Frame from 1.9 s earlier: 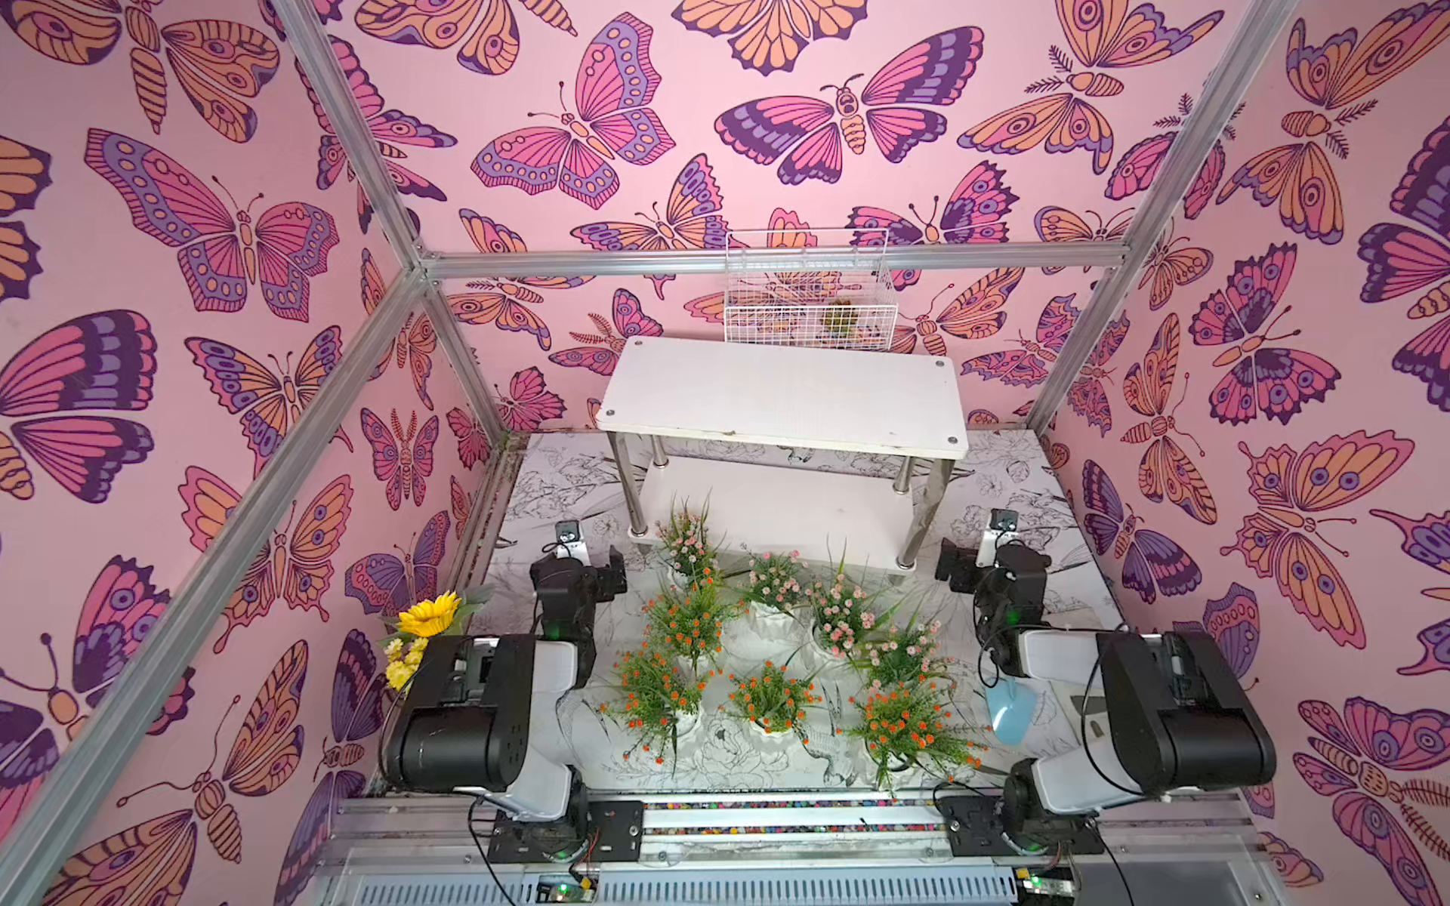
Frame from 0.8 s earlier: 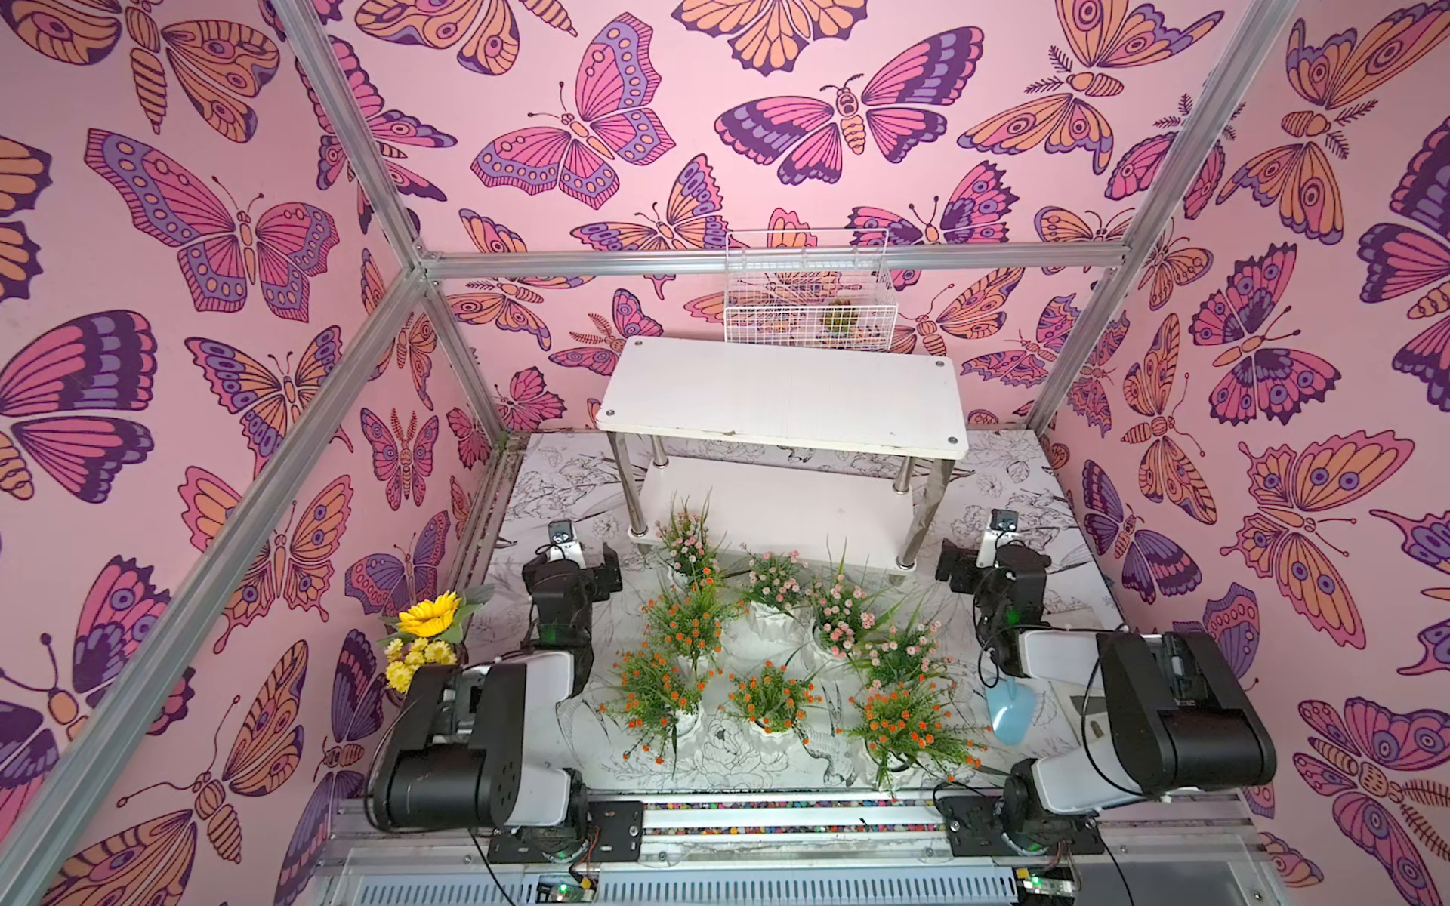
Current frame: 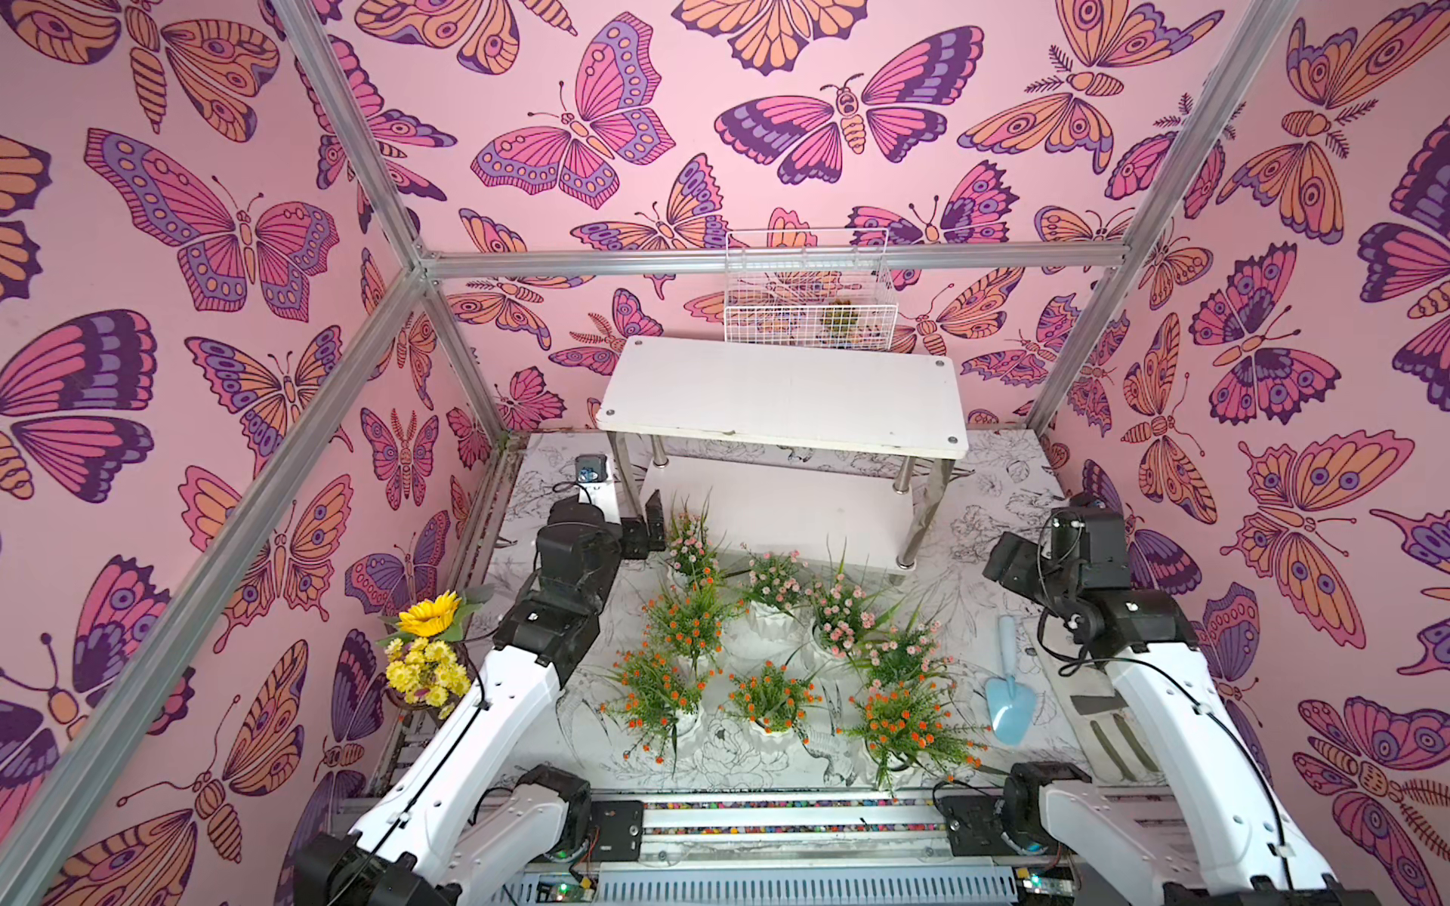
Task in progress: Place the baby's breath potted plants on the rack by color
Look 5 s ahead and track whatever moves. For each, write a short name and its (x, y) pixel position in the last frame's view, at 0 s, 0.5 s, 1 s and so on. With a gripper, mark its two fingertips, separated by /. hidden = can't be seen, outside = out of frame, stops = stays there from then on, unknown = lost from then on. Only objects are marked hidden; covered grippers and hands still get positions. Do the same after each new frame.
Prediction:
large orange-flowered plant in white pot: (904, 734) (904, 734) (904, 734) (904, 734) (904, 734) (902, 735) (899, 737) (895, 736) (912, 740) (934, 730) (940, 688)
left gripper: (594, 489)/(657, 489) (612, 487)/(675, 492) (619, 494)/(680, 501) (624, 495)/(683, 506) (630, 496)/(686, 512) (630, 496)/(686, 512) (630, 497)/(686, 513) (630, 498)/(686, 514) (630, 498)/(686, 514) (632, 498)/(686, 514) (662, 501)/(715, 524)
right gripper: (986, 571)/(1006, 541) (990, 639)/(1011, 607) (970, 689)/(988, 657) (950, 702)/(963, 666) (931, 716)/(938, 675) (920, 723)/(926, 684) (910, 728)/(915, 695) (904, 727)/(907, 714) (921, 733)/(923, 721) (943, 725)/(945, 714) (954, 687)/(957, 675)

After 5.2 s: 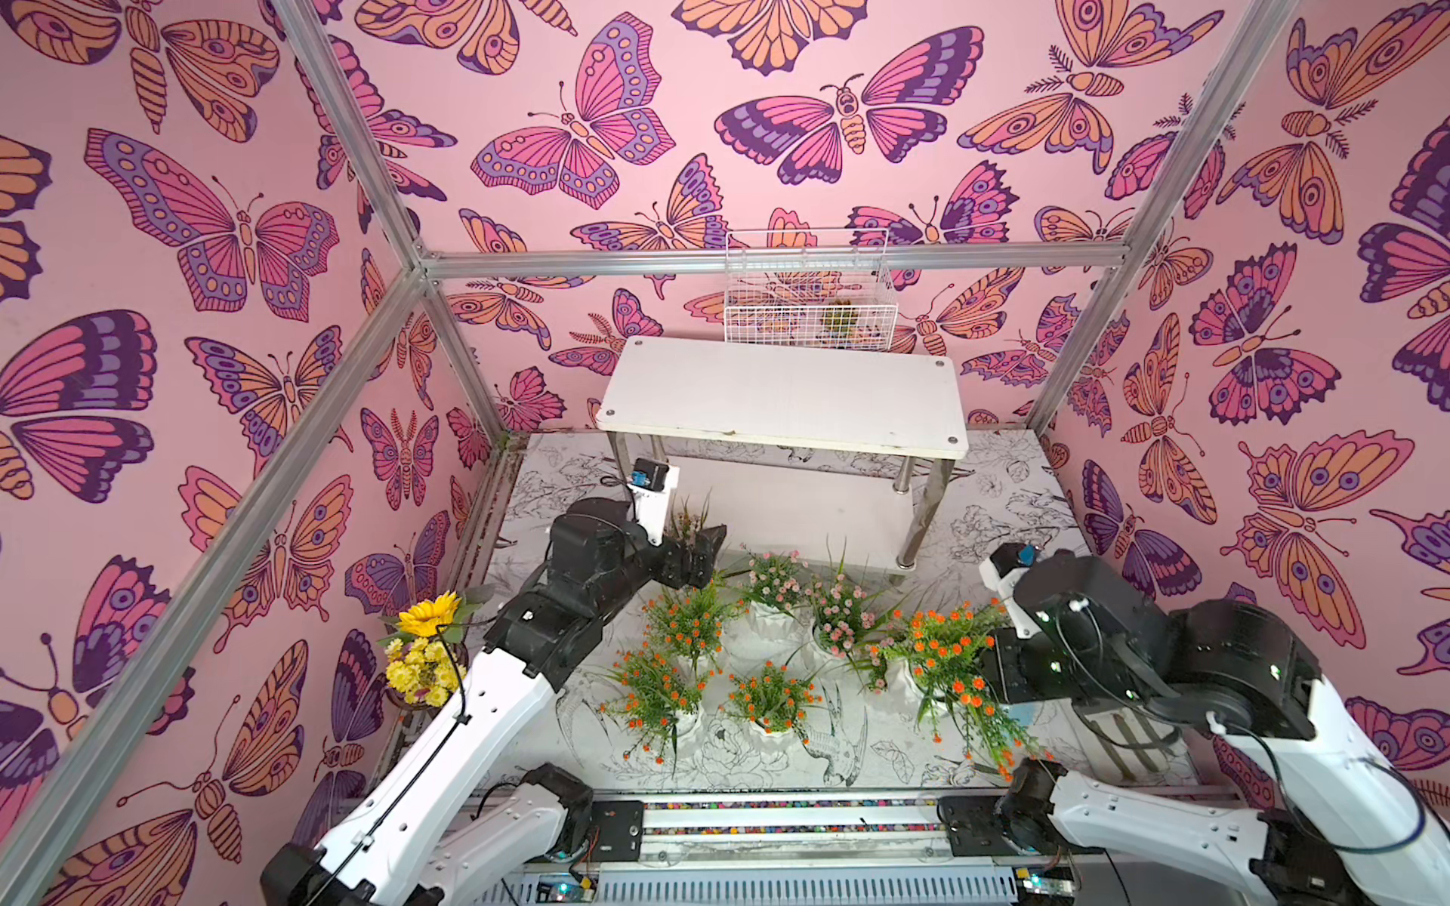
large orange-flowered plant in white pot: (942, 670) (895, 587) (888, 566) (888, 564) (886, 562) (886, 562) (884, 562) (876, 561) stops
left gripper: (675, 503)/(727, 528) (750, 539)/(793, 575) (816, 569)/(854, 614) (840, 561)/(883, 609) (848, 559)/(891, 607) (850, 557)/(893, 605) (848, 558)/(891, 605) (842, 561)/(883, 607) stops
right gripper: (958, 670)/(961, 659) (913, 578)/(913, 566) (906, 559)/(906, 548) (906, 557)/(906, 545) (904, 555)/(904, 544) (904, 555)/(904, 544) (902, 555)/(902, 544) (891, 555)/(891, 543) (885, 552)/(885, 541) stops

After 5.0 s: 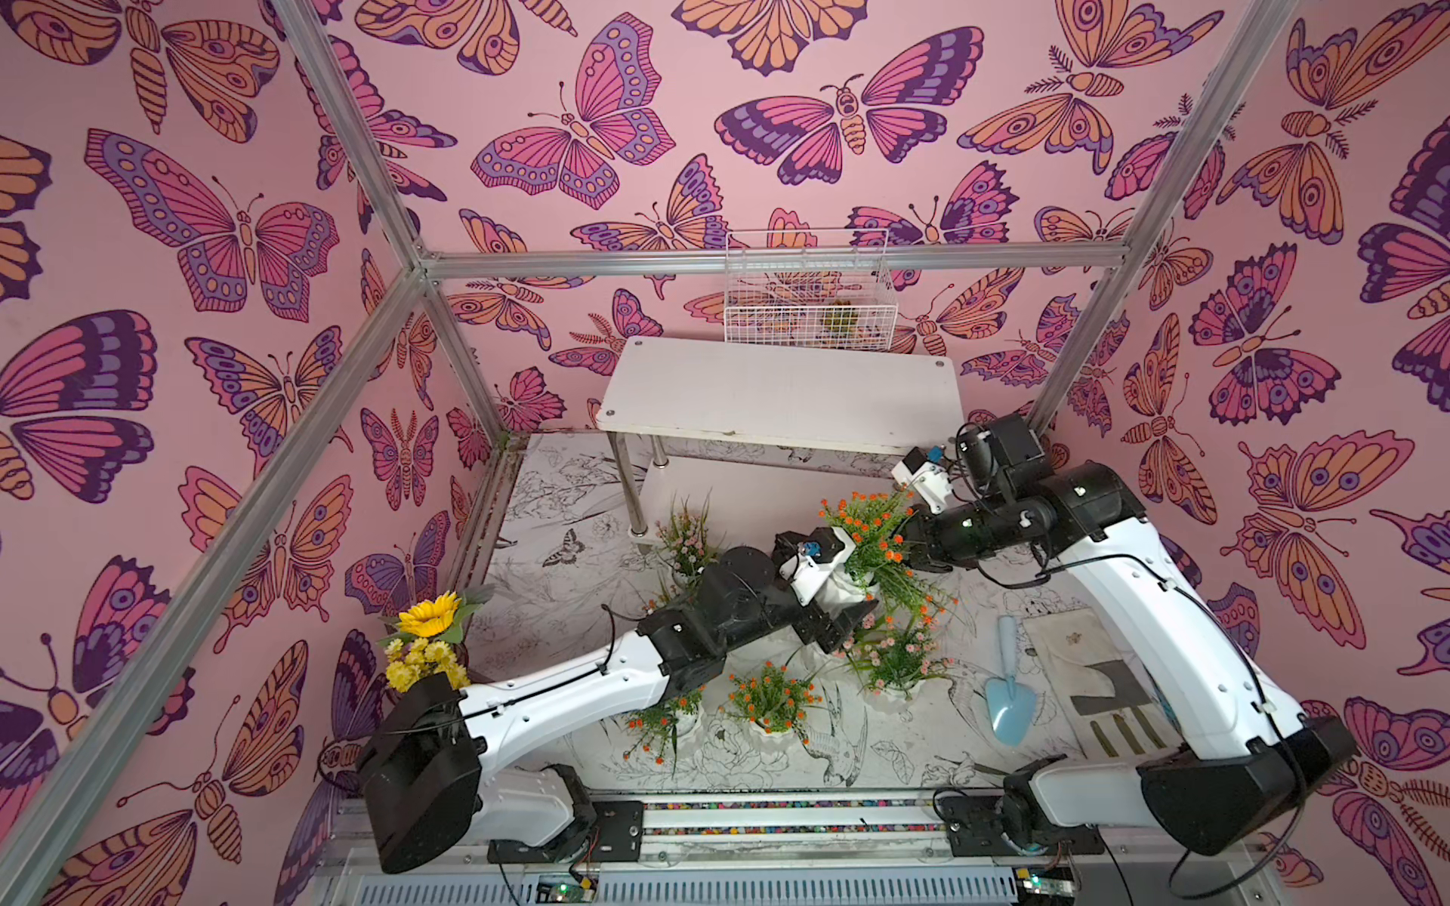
large orange-flowered plant in white pot: (866, 557) (866, 557) (854, 557) (834, 535) (802, 467) (744, 395) (693, 335) (659, 319) (661, 317) (667, 318) (674, 320)
left gripper: (836, 555)/(879, 600) (836, 557)/(879, 600) (829, 557)/(870, 598) (809, 544)/(852, 582) (773, 489)/(825, 516) (713, 425)/(773, 439) (659, 376)/(723, 376) (630, 356)/(689, 349) (631, 351)/(690, 344) (638, 349)/(697, 345) (644, 349)/(703, 350)
right gripper: (879, 550)/(879, 539) (879, 557)/(879, 535) (881, 557)/(879, 535) (918, 541)/(913, 530) (921, 573)/(917, 562) (924, 591)/(919, 579) stops

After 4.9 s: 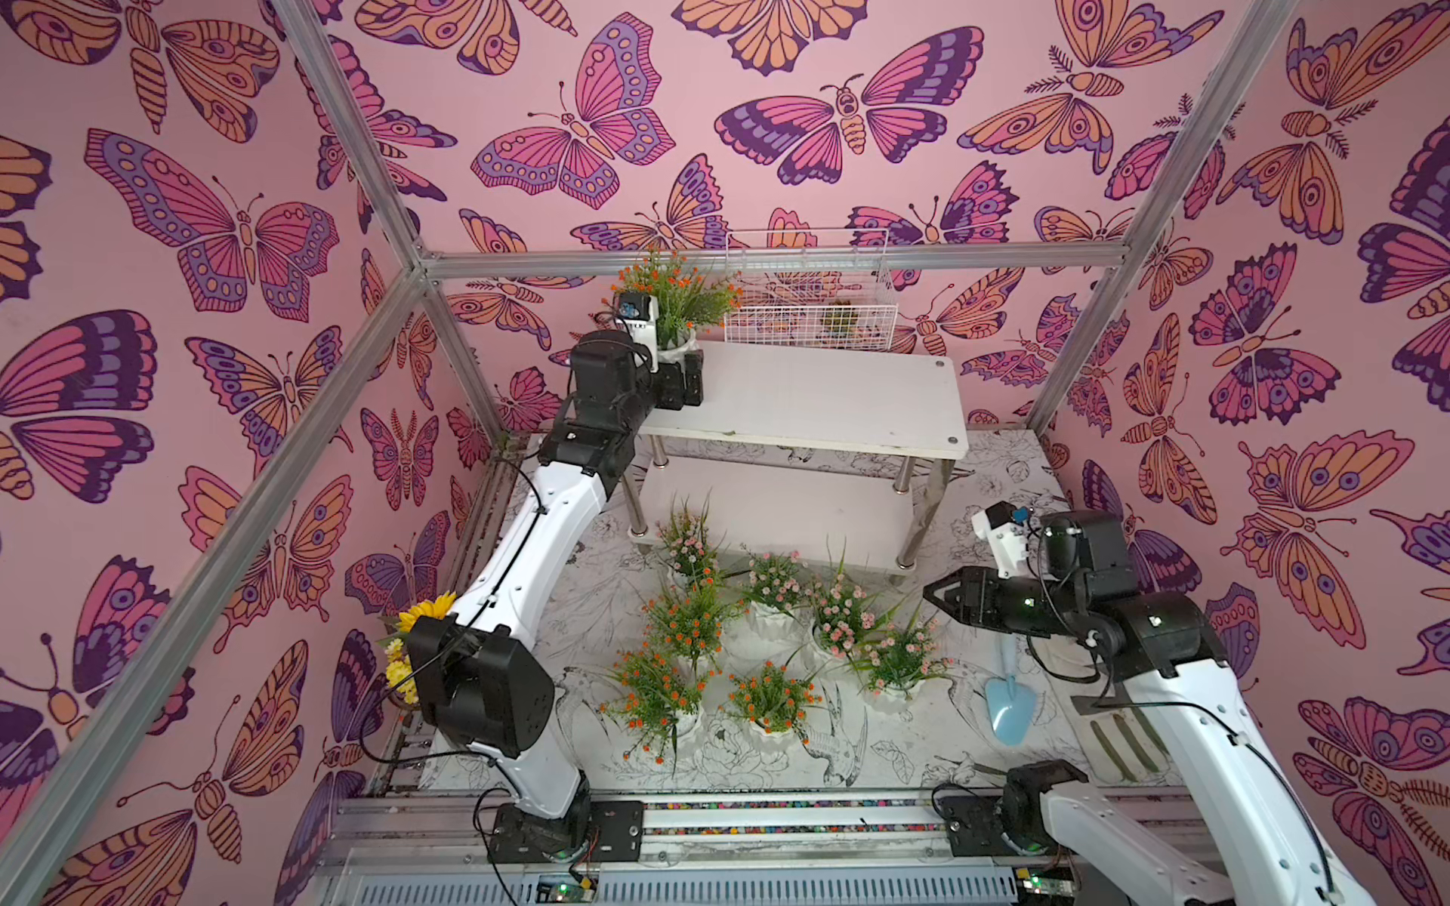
left gripper: (643, 349)/(702, 349) (647, 351)/(706, 353) (648, 355)/(707, 357) (650, 356)/(716, 360) (637, 348)/(707, 356) (616, 351)/(684, 362) (634, 421)/(700, 444) (705, 505)/(757, 541) (695, 531)/(748, 567) (686, 557)/(739, 593) (686, 559)/(739, 596)
right gripper: (924, 598)/(922, 589) (922, 596)/(920, 587) (922, 596)/(920, 587) (922, 594)/(918, 585) (921, 591)/(917, 581) (920, 587)/(915, 578) (940, 607)/(936, 596) (924, 657)/(920, 646) (874, 707)/(870, 684) (825, 757)/(820, 723) (809, 738)/(809, 707)

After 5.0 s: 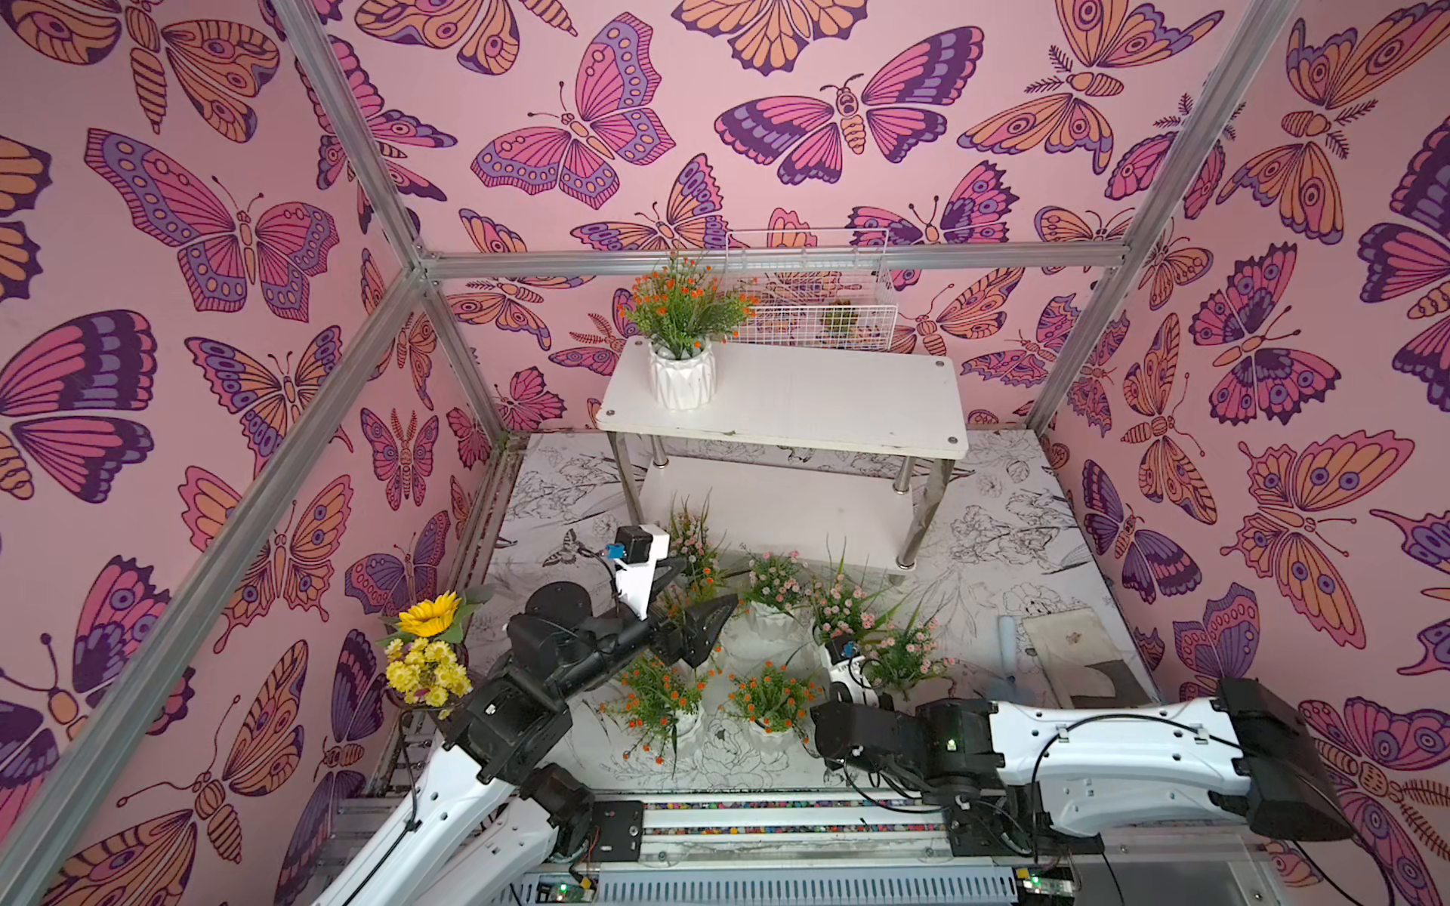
small orange-flowered plant in white pot: (773, 704) (773, 704) (773, 704) (771, 704) (768, 704) (773, 702) (786, 677) (799, 655) (810, 633) (821, 611) (828, 596)
left gripper: (686, 559)/(739, 596) (684, 559)/(736, 596) (682, 561)/(734, 598) (682, 561)/(734, 597) (682, 559)/(734, 596) (682, 559)/(734, 596) (684, 557)/(736, 591) (699, 560)/(749, 596) (735, 574)/(781, 615) (771, 588)/(812, 634) (799, 590)/(838, 640)
right gripper: (809, 738)/(809, 707) (791, 734)/(793, 704) (781, 728)/(784, 703) (775, 723)/(778, 704) (770, 718)/(773, 707) (777, 713)/(779, 702) (797, 684)/(800, 673) (814, 657)/(816, 646) (827, 636)/(827, 625) (840, 615)/(838, 604) (848, 601)/(846, 589)

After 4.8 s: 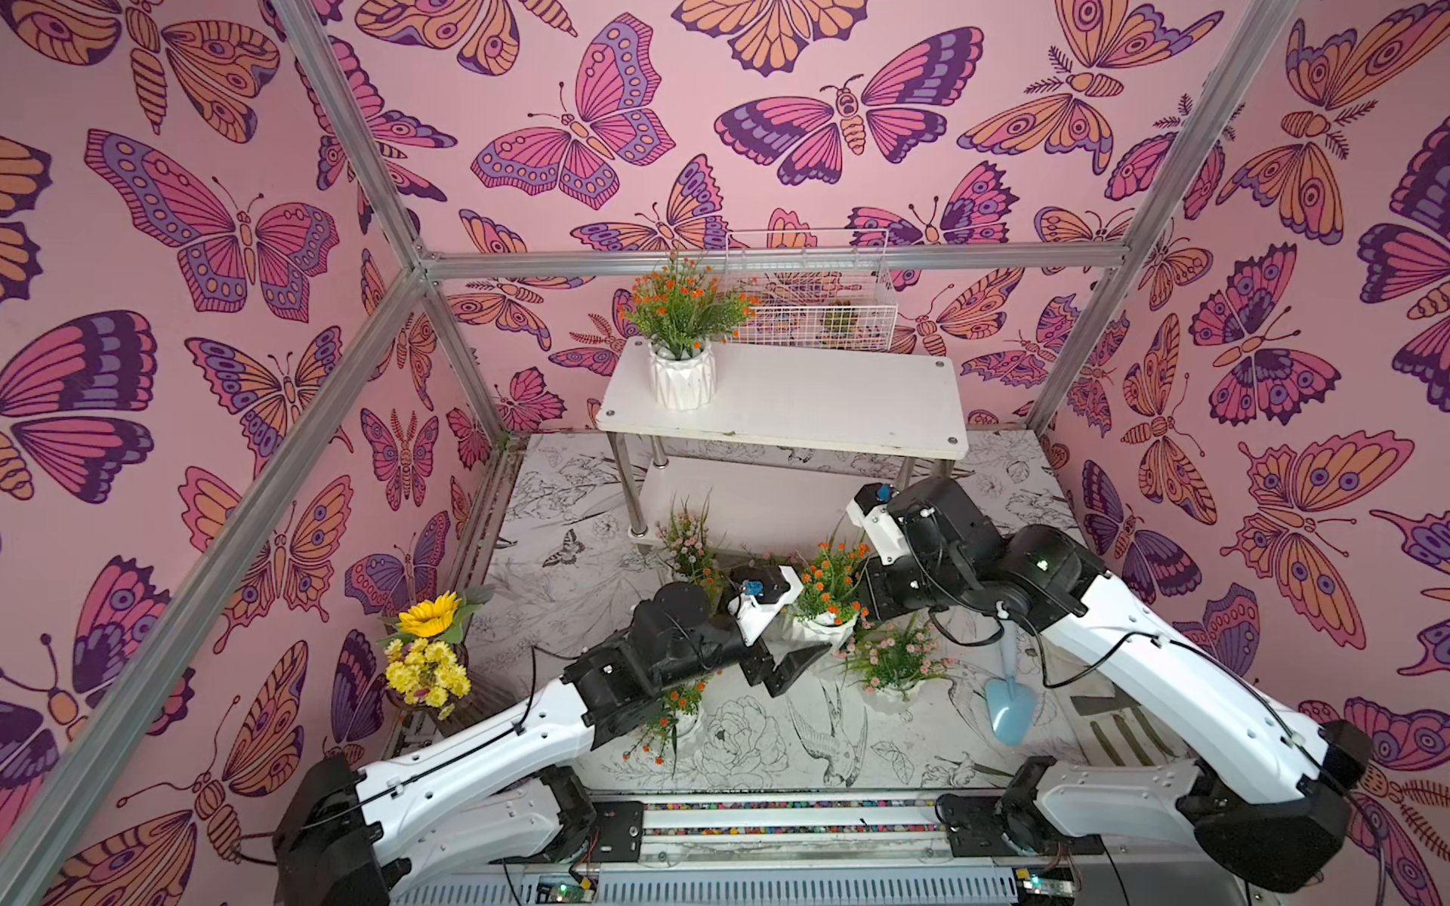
small orange-flowered plant in white pot: (827, 598) (829, 593) (829, 591) (823, 579) (817, 566) (803, 536) (798, 481) (801, 439) (804, 407) (804, 378) (791, 358)
left gripper: (793, 596)/(831, 646) (809, 582)/(847, 632) (809, 589)/(838, 627) (805, 576)/(838, 612) (801, 562)/(838, 597) (787, 533)/(829, 564) (780, 484)/(829, 510) (781, 443)/(832, 465) (785, 413)/(836, 431) (786, 385)/(836, 401) (775, 367)/(827, 374)
right gripper: (847, 602)/(845, 591) (850, 598)/(847, 587) (850, 598)/(847, 584) (862, 589)/(859, 574) (874, 579)/(870, 564) (898, 603)/(894, 589) (903, 626)/(899, 614) (901, 636)/(896, 626) stops

